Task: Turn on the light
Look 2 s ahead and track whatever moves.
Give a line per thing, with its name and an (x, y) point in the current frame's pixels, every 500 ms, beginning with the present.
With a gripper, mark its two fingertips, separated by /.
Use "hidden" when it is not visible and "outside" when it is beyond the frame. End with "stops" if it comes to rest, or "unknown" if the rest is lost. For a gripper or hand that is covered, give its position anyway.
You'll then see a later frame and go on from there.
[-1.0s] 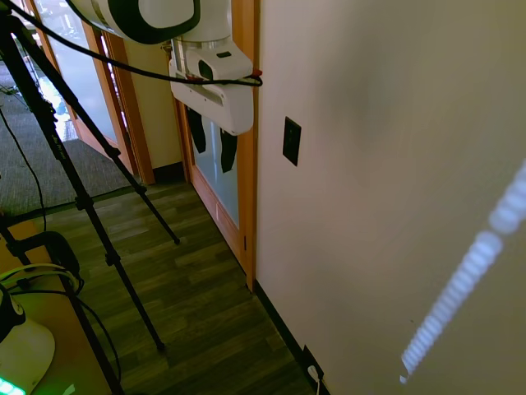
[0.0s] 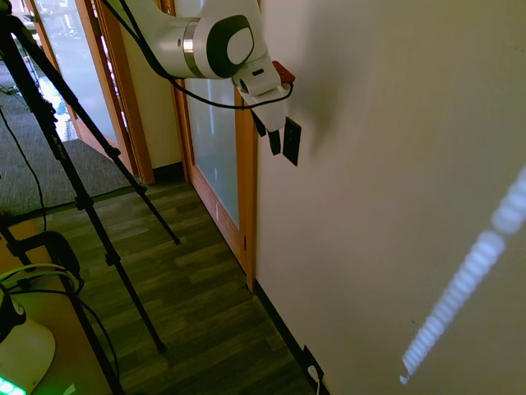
robot gripper: (263, 137)/(276, 155) (271, 140)/(283, 157) (280, 147)/(293, 162) (282, 149)/(294, 161) (284, 145)/(294, 155)

